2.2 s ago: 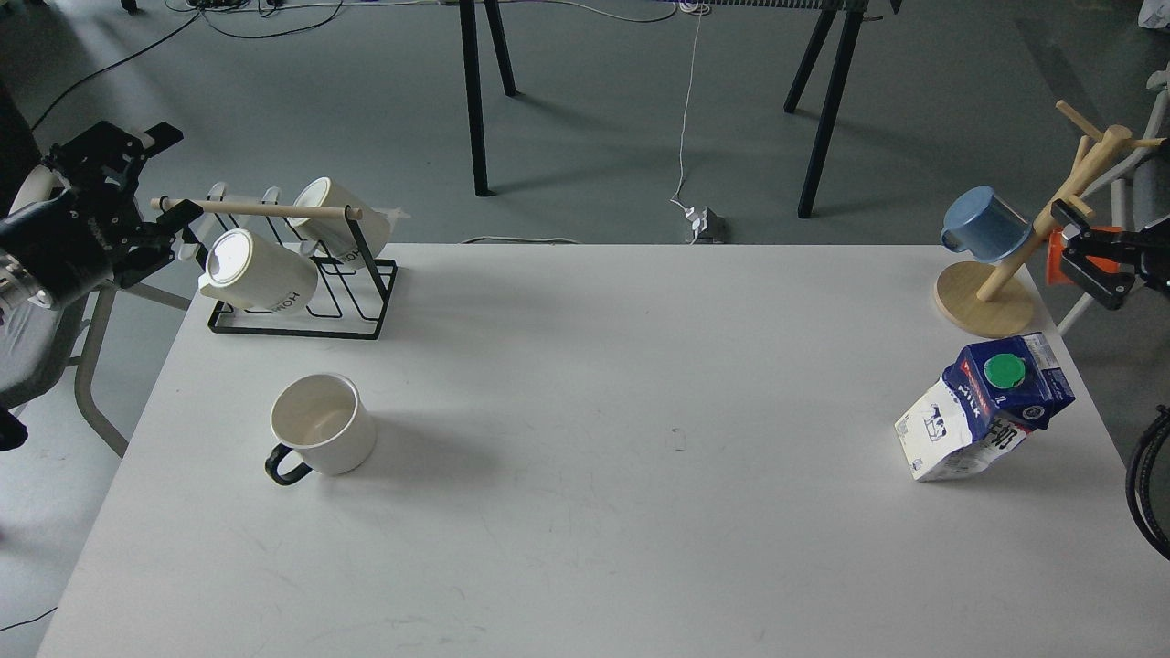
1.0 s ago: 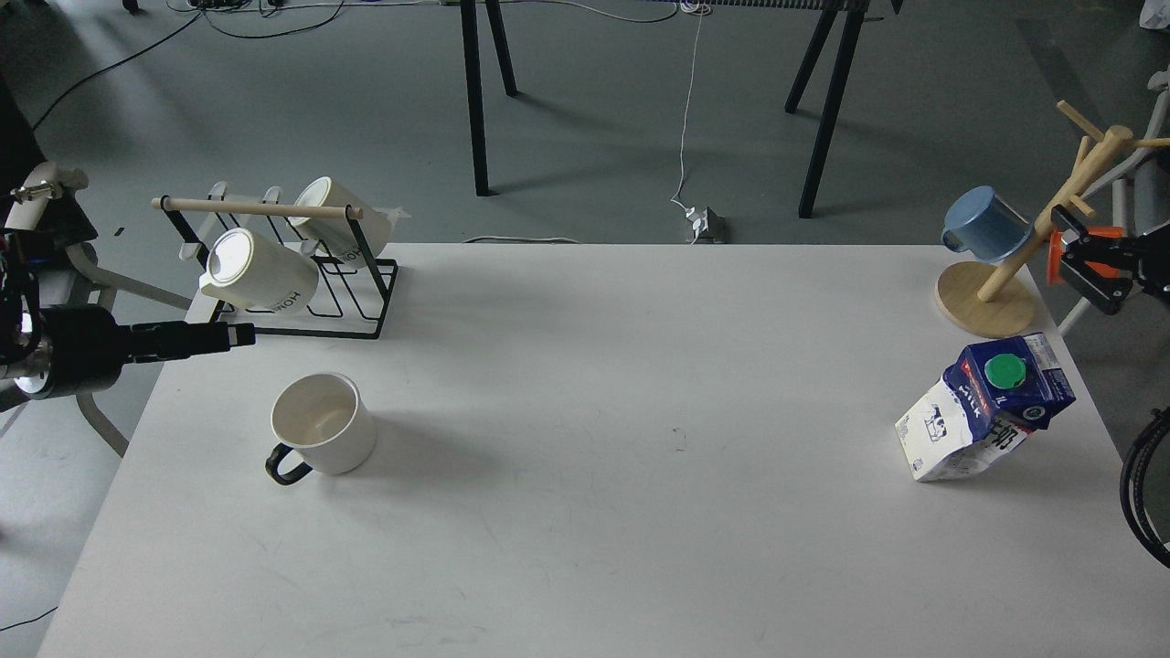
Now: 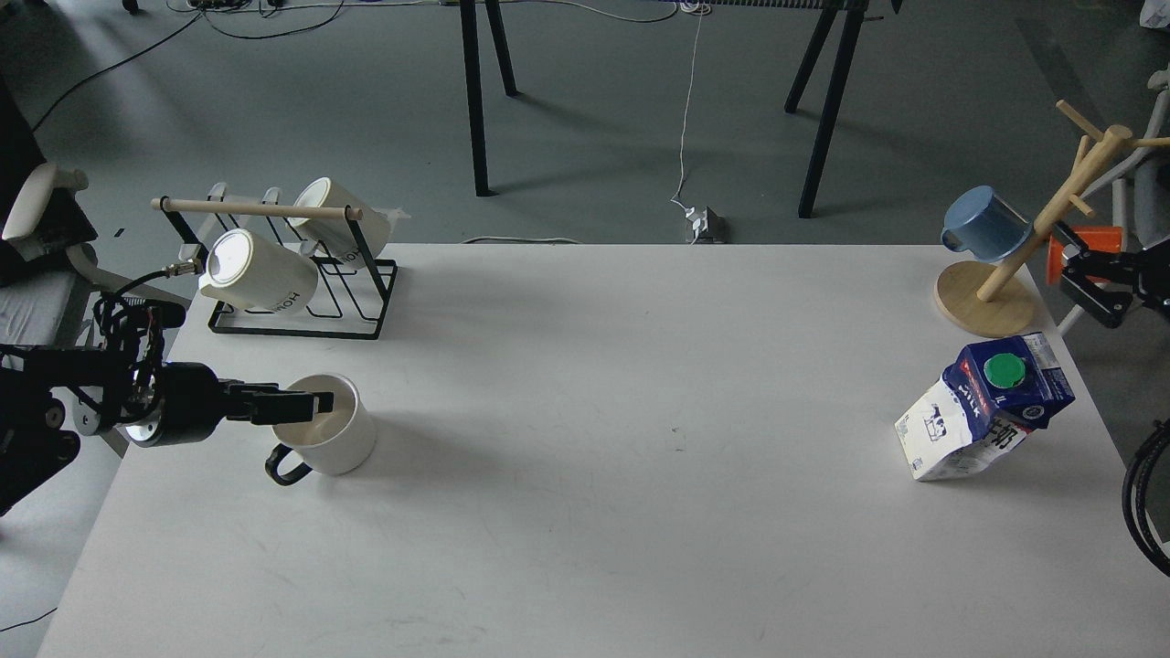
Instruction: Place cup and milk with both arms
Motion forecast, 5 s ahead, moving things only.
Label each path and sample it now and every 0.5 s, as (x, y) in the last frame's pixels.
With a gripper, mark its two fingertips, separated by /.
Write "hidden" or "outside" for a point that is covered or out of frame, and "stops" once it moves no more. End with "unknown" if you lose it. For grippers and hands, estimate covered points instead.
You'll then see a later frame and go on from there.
white mug with black handle: (322, 426) (327, 428) (344, 421) (408, 422) (517, 436) (625, 449) (610, 437) stops
robot's left gripper: (324, 412)/(275, 403) (312, 404)/(308, 403) (310, 406)/(310, 406) (350, 308)/(350, 308) (608, 383)/(608, 383) (603, 415)/(601, 414) (580, 414)/(570, 406) (586, 376)/(545, 364) (369, 166)/(365, 221) (322, 201)/(327, 259) (330, 209)/(333, 266)
robot's right gripper: (1160, 183)/(1064, 230) (1164, 188)/(1068, 235) (1168, 191)/(1071, 237) outside/(1092, 251) outside/(1150, 252) outside/(1151, 252) outside/(1144, 254) outside/(1153, 250) outside (1108, 527)/(1035, 544) (1015, 492)/(951, 513)

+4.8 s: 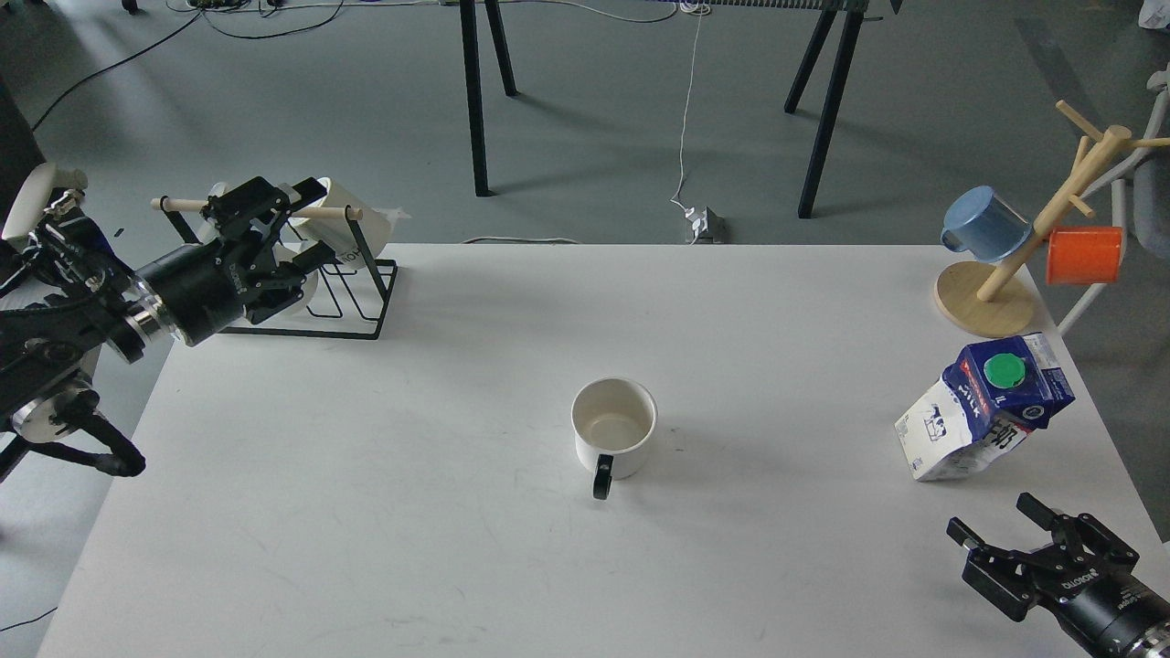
blue and white milk carton: (982, 409) (982, 409) (982, 409) (975, 408) (895, 401) (809, 394) (749, 393) (724, 404) stops
robot's left gripper: (328, 208)/(332, 265) (329, 215)/(332, 272) (325, 222)/(328, 279) (326, 233)/(328, 289) (330, 245)/(331, 300) (331, 251)/(332, 306) (331, 256)/(331, 310) (331, 260)/(330, 314) (332, 263)/(330, 316) (329, 263)/(327, 317) (321, 274)/(321, 329)
robot's right gripper: (1022, 507)/(957, 527) (1021, 464)/(956, 485) (1037, 412)/(969, 432) (980, 391)/(950, 399) (933, 361)/(912, 369) (819, 384)/(799, 398) (754, 380)/(735, 396) (732, 391)/(707, 414) (759, 392)/(707, 441) (926, 417)/(866, 469) outside/(1083, 233)

